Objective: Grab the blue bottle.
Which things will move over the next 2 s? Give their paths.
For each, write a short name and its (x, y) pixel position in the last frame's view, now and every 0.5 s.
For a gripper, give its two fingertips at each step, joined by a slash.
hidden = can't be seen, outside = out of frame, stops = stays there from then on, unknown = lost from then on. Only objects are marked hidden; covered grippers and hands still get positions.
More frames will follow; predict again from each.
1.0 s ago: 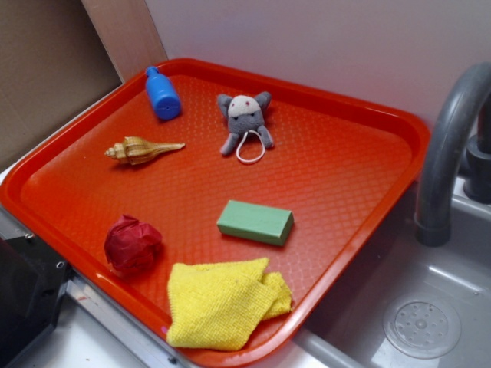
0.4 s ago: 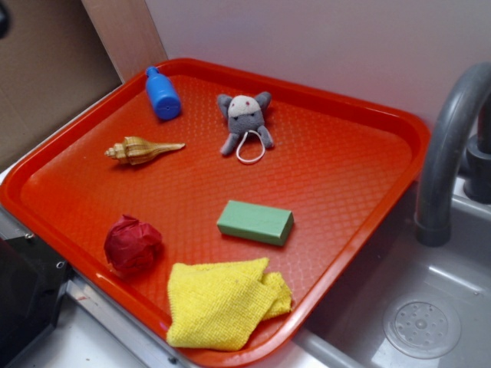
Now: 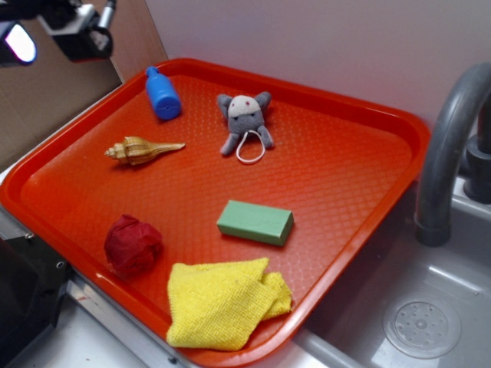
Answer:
robot's right gripper: (39, 55)/(98, 52) (112, 77)/(169, 64) (144, 77)/(195, 65) (143, 92)/(190, 81) (167, 105)/(205, 100)

